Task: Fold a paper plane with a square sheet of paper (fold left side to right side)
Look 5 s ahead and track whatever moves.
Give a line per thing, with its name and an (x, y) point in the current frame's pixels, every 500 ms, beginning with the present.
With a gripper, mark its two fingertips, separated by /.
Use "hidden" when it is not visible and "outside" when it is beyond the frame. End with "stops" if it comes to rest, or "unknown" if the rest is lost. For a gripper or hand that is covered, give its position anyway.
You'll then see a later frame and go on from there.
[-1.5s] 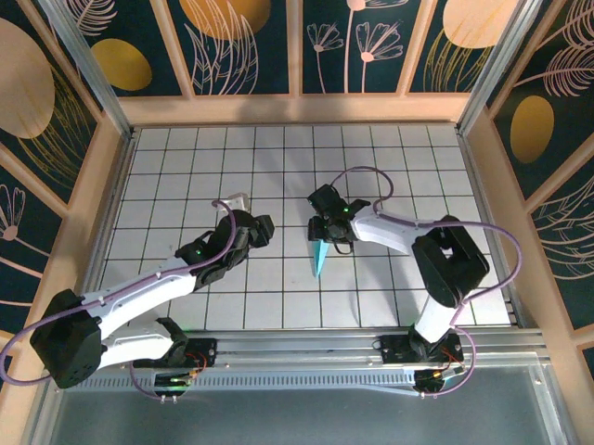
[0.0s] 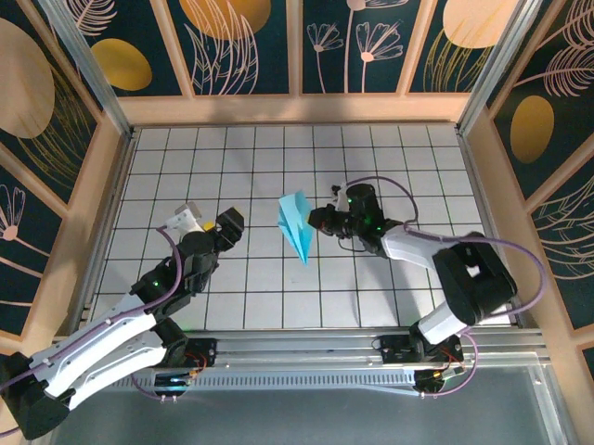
blue paper plane: (296, 224) (293, 239) (298, 243) (299, 243) (299, 243) (299, 243) (299, 243) (299, 241) (309, 192) (306, 184) (308, 187)
robot's left gripper: (211, 223)/(233, 210) (213, 226)/(236, 212) (226, 232)/(251, 218) (231, 230)/(257, 218) (213, 225)/(238, 212) (204, 229)/(231, 215) (203, 229)/(230, 215) (202, 229)/(229, 215) (201, 232)/(228, 218) (203, 234)/(231, 221) (206, 236)/(234, 223)
robot's right gripper: (307, 220)/(307, 220) (299, 236)/(300, 236) (309, 239)/(312, 241) (314, 227)/(324, 229) (295, 242)/(313, 242) (296, 251)/(311, 250) (299, 253)/(306, 252) (301, 250)/(303, 250) (311, 197)/(311, 197) (308, 191)/(308, 191) (312, 197)/(312, 197)

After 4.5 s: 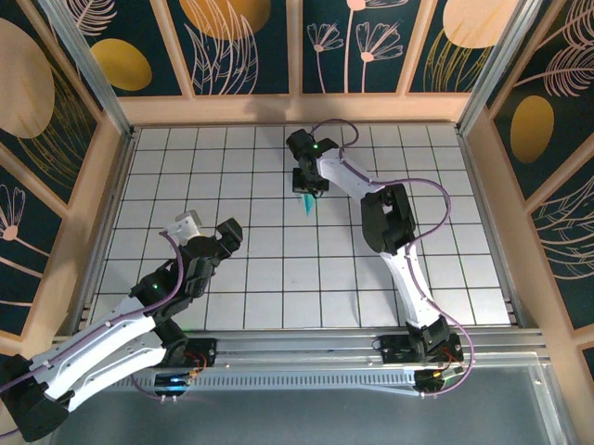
robot's left gripper: (203, 234)/(231, 221) (206, 236)/(234, 223) (207, 236)/(235, 224) (207, 237)/(235, 224) (205, 228)/(234, 214) (205, 227)/(235, 214) (200, 224)/(231, 210) (174, 200)/(212, 189) (150, 196)/(185, 183) (162, 202)/(197, 195) (157, 208)/(191, 201)
robot's right gripper: (308, 191)/(308, 191) (312, 197)/(312, 197) (310, 198)/(313, 199) (307, 199)/(317, 199) (307, 199)/(317, 199) (308, 196)/(319, 196) (314, 188)/(331, 188) (384, 190)/(417, 196) (410, 205)/(442, 214) (403, 207)/(434, 212) (405, 199)/(436, 205)

